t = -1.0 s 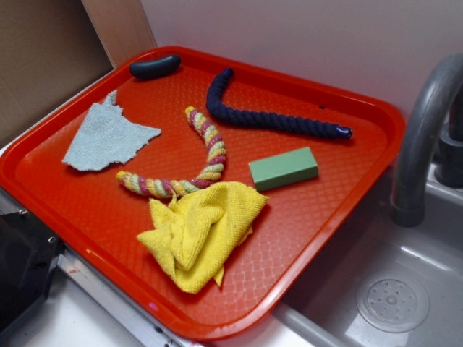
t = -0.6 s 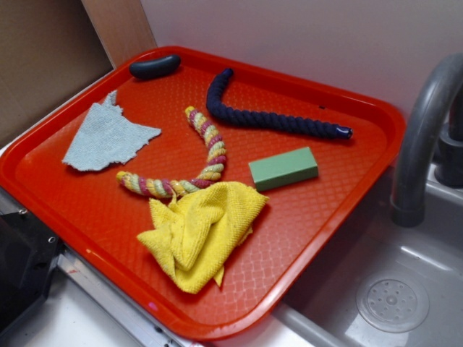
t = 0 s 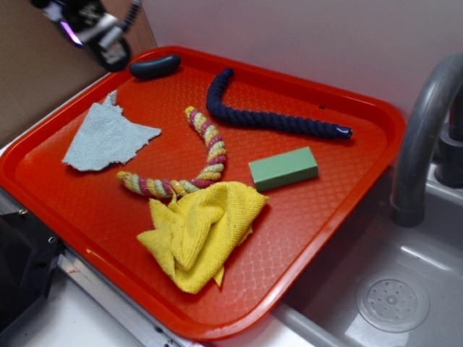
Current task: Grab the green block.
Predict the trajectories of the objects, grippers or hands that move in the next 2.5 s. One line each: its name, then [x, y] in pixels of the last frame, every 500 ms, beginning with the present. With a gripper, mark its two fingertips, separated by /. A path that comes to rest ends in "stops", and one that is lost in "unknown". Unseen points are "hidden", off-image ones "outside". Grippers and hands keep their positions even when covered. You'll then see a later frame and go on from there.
green block: [284, 168] [284, 168] [284, 168] [283, 168] [283, 166] [255, 179]
robot's right gripper: [118, 48]/[146, 65] [217, 100]/[241, 124] [267, 143]/[287, 178] [291, 171]/[310, 211] [304, 186]/[319, 217] [273, 185]/[290, 217]

